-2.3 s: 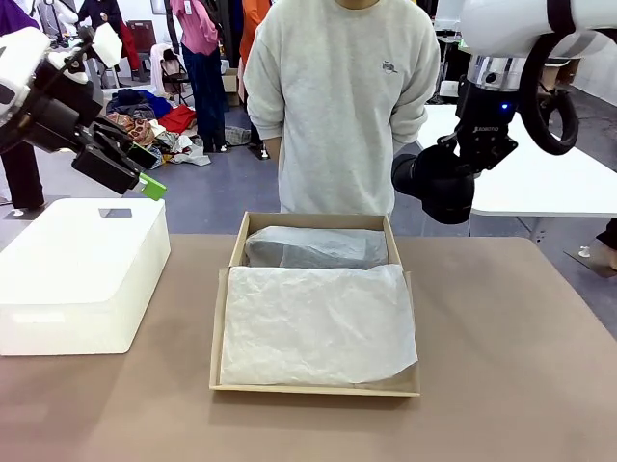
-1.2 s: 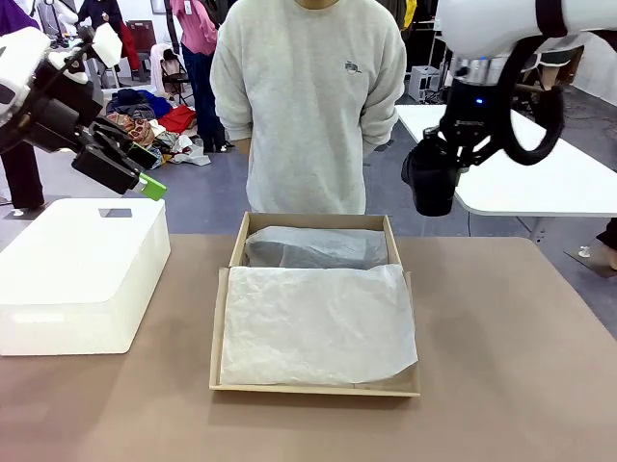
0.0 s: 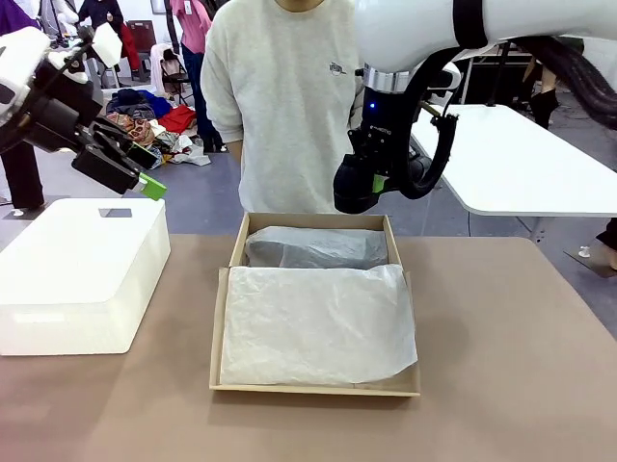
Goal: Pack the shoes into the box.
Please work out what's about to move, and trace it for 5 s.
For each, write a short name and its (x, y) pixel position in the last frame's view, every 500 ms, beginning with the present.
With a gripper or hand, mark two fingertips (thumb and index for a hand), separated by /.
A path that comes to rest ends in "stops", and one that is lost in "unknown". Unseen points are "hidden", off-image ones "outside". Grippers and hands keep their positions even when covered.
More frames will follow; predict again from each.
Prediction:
black leather shoe: (376, 181) (374, 183) (362, 185) (346, 191) (332, 206) (323, 215) (317, 225) (311, 231) (311, 238) (311, 244) (311, 249)
robot's right gripper: (377, 190)/(375, 189) (377, 191)/(375, 190) (350, 193)/(350, 191) (303, 203)/(303, 201) (286, 220)/(287, 218) (286, 223)/(287, 221) (279, 234)/(279, 232) (275, 236)/(275, 235) (276, 244)/(276, 243) (276, 252)/(276, 251) (277, 258)/(277, 257)

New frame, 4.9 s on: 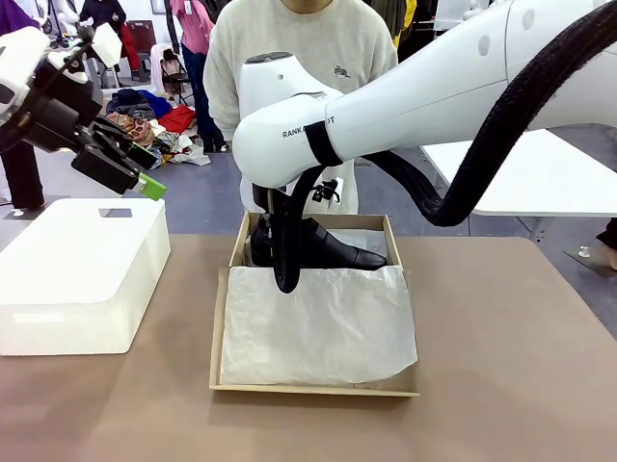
black leather shoe: (312, 248) (308, 257) (308, 276) (308, 276) (308, 276) (308, 276) (308, 276) (308, 276) (308, 276) (310, 262) (313, 262)
white tissue paper sheet: (318, 325) (317, 323) (314, 313) stops
hand on the left: outside outside outside outside outside outside (262, 212)/(255, 222) (289, 182)/(286, 194) (289, 239)/(287, 250) (290, 239)/(289, 249) (306, 253)/(302, 263)
robot's right gripper: (278, 257)/(278, 255) (274, 261)/(275, 258) (272, 253)/(278, 237) (272, 244)/(282, 217) (272, 244)/(282, 217) (300, 228)/(299, 201) (369, 207)/(334, 188) (396, 208)/(349, 197) (393, 207)/(347, 194) (423, 195)/(372, 191) (457, 185)/(418, 193)

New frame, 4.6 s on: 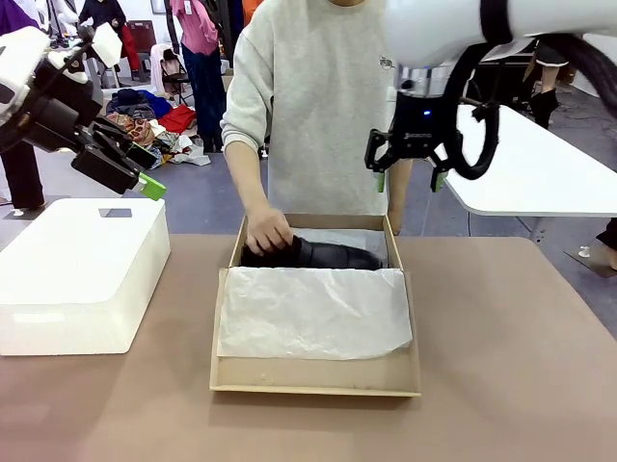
white tissue paper sheet: (314, 313) (314, 313) (314, 313) (316, 310) (314, 249) (314, 238) (318, 247) (314, 252) stops
hand on the left: (290, 236)/(289, 245) (309, 257)/(306, 268) (299, 277)/(289, 301) (295, 312)/(279, 344) (308, 222)/(301, 235) (304, 211)/(298, 223) (311, 208)/(300, 233) (310, 215)/(286, 238) (314, 152)/(307, 166) (260, 208)/(254, 220) outside
hand on the right: (389, 224)/(394, 234) (388, 224)/(393, 234) (389, 224)/(396, 233) (388, 222)/(396, 233) (371, 177)/(380, 191) (336, 204)/(340, 218) (331, 196)/(336, 219) (326, 196)/(339, 234) (389, 189)/(393, 201) (393, 224)/(399, 235) outside
robot's right gripper: (433, 191)/(382, 190) (461, 185)/(427, 195) (476, 197)/(458, 212) (476, 196)/(457, 210) (468, 190)/(458, 208) (464, 193)/(465, 212) (470, 215)/(471, 222) (467, 232)/(467, 232) (461, 244)/(461, 244) (462, 244)/(462, 245) (459, 253)/(459, 253)

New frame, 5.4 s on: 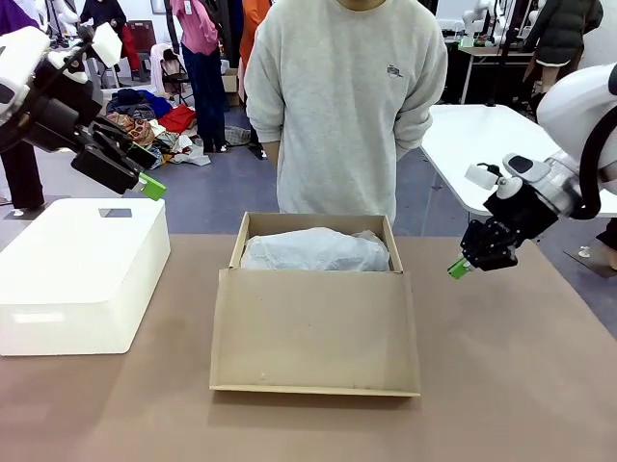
cardboard shoebox with hinged lid: (315, 307) (315, 307) (315, 307) (315, 307) (315, 307) (314, 306) (313, 305) (312, 294) (312, 270) (317, 231) (316, 263)
robot's right gripper: (454, 275)/(454, 276) (441, 289)/(442, 289) (430, 305)/(430, 305) (423, 322)/(423, 322) (412, 331)/(412, 332) (404, 329)/(404, 329) (397, 326)/(397, 326) (398, 314)/(398, 314) (397, 281)/(397, 282) (396, 252)/(396, 252) (398, 243)/(398, 243)

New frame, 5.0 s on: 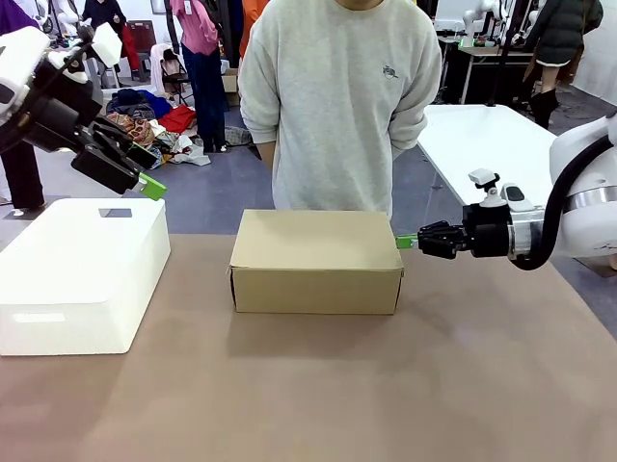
robot's left gripper: (162, 194)/(154, 164) (162, 194)/(154, 164) (162, 194)/(154, 164) (164, 193)/(154, 165) (196, 174)/(183, 162) (211, 175)/(208, 173) (234, 181)/(234, 181) (239, 186)/(239, 186) (240, 186)/(240, 186) (260, 178)/(260, 178) (277, 183)/(277, 183)
robot's right gripper: (398, 243)/(398, 243) (398, 242)/(398, 243) (398, 243)/(398, 243) (398, 243)/(398, 243) (409, 233)/(408, 238) (426, 215)/(417, 232) (440, 205)/(427, 230) (441, 200)/(427, 227) (442, 199)/(428, 225) (452, 187)/(433, 215) (470, 156)/(447, 186)

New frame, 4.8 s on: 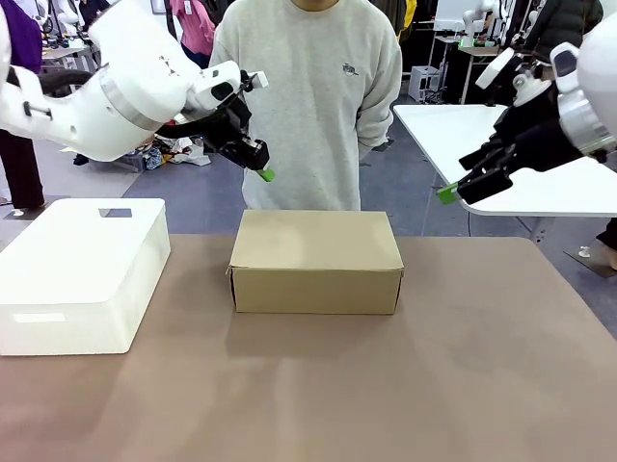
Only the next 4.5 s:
robot's left gripper: (271, 180)/(271, 180) (288, 189)/(288, 189) (297, 201)/(297, 201) (308, 208)/(308, 208) (309, 219)/(308, 219) (309, 219)/(309, 218) (307, 204)/(307, 204) (307, 206)/(306, 206) (307, 206)/(307, 206) (303, 213)/(302, 213)
robot's right gripper: (463, 167)/(442, 196) (471, 153)/(448, 184) stops

